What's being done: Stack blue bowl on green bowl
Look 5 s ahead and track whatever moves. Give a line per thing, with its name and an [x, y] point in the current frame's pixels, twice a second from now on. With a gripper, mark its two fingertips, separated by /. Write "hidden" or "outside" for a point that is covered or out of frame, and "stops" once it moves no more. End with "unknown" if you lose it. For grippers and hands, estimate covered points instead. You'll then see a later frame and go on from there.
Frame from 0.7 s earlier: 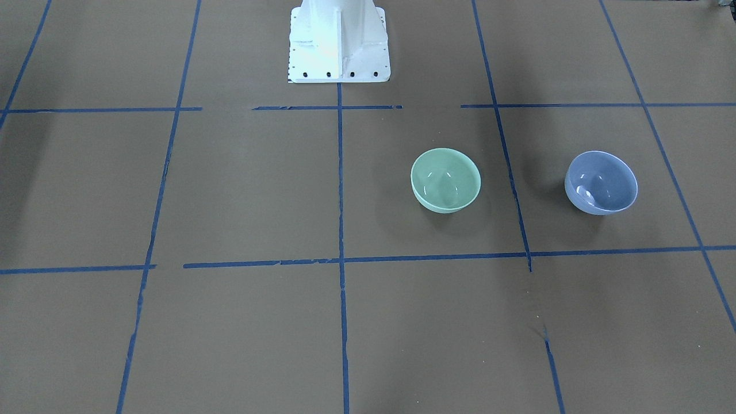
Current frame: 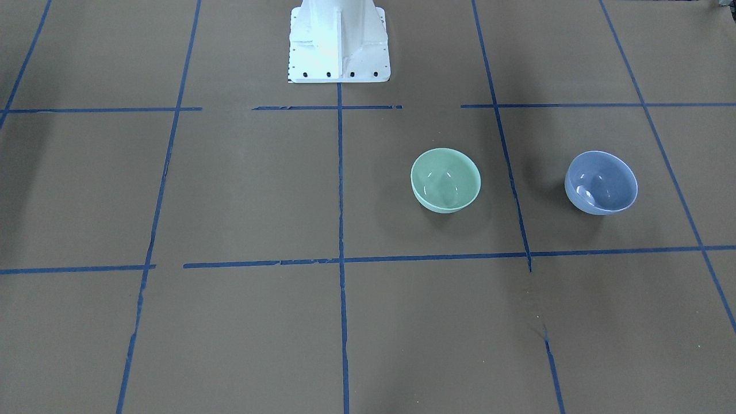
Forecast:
blue bowl: [600, 183] [600, 183] [600, 183] [600, 183] [600, 183] [596, 181] [591, 179] [560, 175] [500, 172] [453, 170] [447, 179]
robot's left gripper: outside outside [702, 161]/[664, 158] [660, 182]/[624, 182] [648, 191]/[619, 193] [628, 191]/[625, 191] [618, 180]/[616, 180] [607, 162]/[605, 163] [515, 164]/[514, 164] [480, 161]/[479, 161] [474, 172]/[472, 172]

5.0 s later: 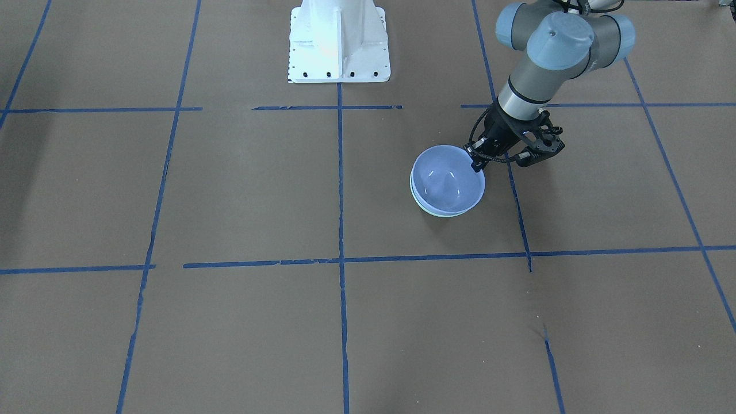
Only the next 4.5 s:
robot's left gripper: [474, 172]/[472, 172] [473, 171]/[472, 171] [474, 170]/[472, 170] [488, 160]/[462, 169] [539, 149]/[503, 155] [683, 145]/[640, 141] outside outside outside outside

